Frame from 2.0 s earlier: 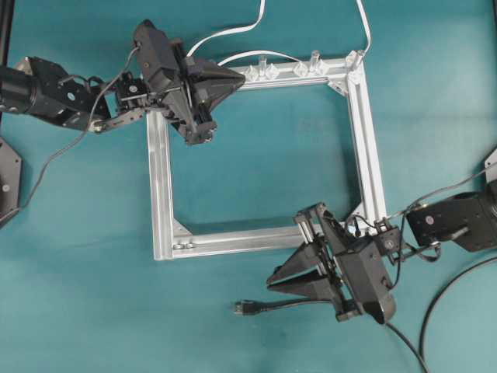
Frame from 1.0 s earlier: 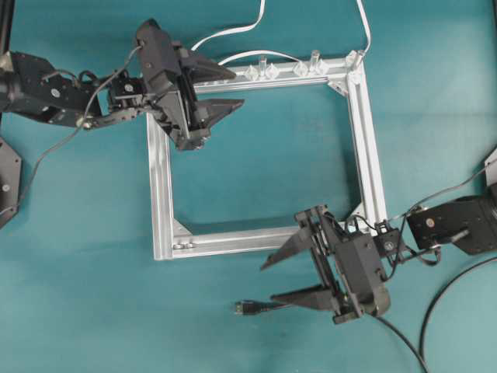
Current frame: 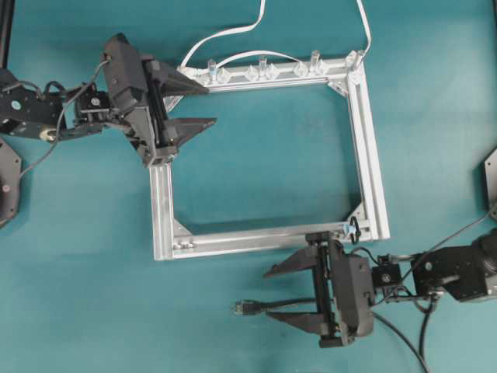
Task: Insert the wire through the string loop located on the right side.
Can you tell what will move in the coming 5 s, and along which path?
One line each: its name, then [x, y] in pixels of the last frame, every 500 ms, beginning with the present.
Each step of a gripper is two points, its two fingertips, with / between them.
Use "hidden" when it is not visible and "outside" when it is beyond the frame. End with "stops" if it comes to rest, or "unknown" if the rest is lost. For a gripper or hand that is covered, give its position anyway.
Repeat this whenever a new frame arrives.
black USB cable: [377, 317] [377, 317] [377, 317] [379, 318] [379, 317] [383, 312] [388, 311] [406, 306] [433, 301] [439, 293] [441, 290]
robot's right gripper: [268, 322]/[264, 275] [271, 327]/[268, 283] [270, 327]/[267, 285] [273, 311]/[273, 307] [273, 308]/[273, 304] [274, 313]/[274, 308] [278, 315]/[277, 310] [308, 304]/[307, 299] [378, 284]/[377, 279] [426, 267]/[424, 262] [426, 263]/[424, 258]

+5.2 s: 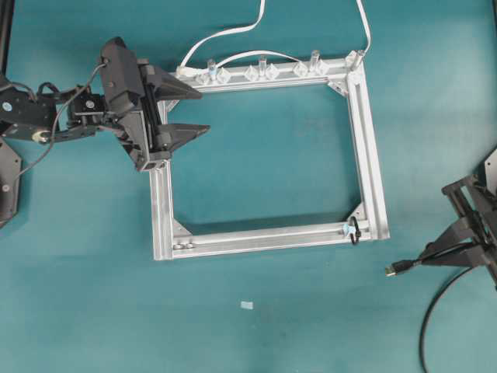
black USB cable: [441, 290] [442, 288] [443, 281] [443, 280] [443, 280] [443, 280] [443, 280] [443, 280] [444, 278] stops
robot's right gripper: [426, 262]/[423, 258] [421, 255]/[419, 250] [414, 231]/[412, 227] [413, 227]/[411, 223] [413, 227]/[411, 223] [413, 227]/[411, 223] [413, 227]/[411, 223] [412, 227]/[411, 222] [403, 227]/[402, 223] [385, 229]/[384, 224] [362, 233]/[361, 229]

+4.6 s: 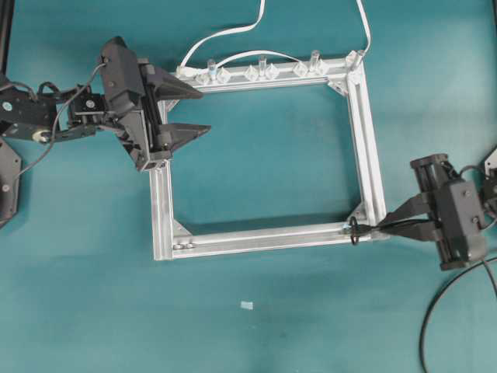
robot's left gripper: [198, 91]/[209, 132] [198, 91]/[209, 132] [198, 91]/[209, 132] [204, 111]/[212, 154] [210, 170]/[211, 213] [205, 194]/[204, 238] [232, 201]/[232, 244] [308, 214]/[309, 257] [342, 219]/[344, 261] [338, 227]/[340, 248] [337, 227]/[338, 244]
robot's right gripper: [381, 229]/[380, 225] [360, 234]/[359, 230] [354, 234]/[353, 230] stops

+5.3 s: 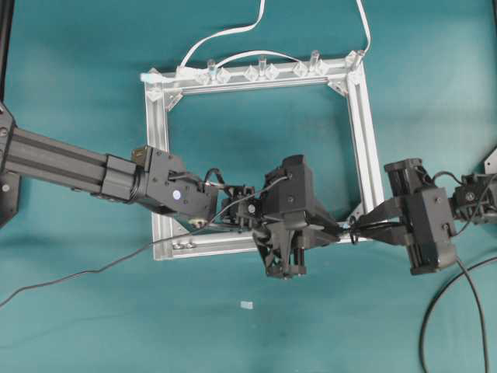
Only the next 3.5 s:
black USB cable: [442, 270] [441, 270] [438, 270] [416, 270] [387, 268] [368, 259] [359, 251] [353, 246]
robot's left gripper: [337, 226]/[338, 244] [337, 225]/[339, 243] [334, 226]/[336, 244] [302, 221]/[303, 238] [232, 213]/[232, 231] [170, 225]/[170, 242] [126, 231]/[127, 247] [123, 220]/[126, 258]
robot's right gripper: [353, 231]/[352, 227] [356, 233]/[355, 224] [373, 251]/[364, 201] [379, 250]/[370, 200] stops

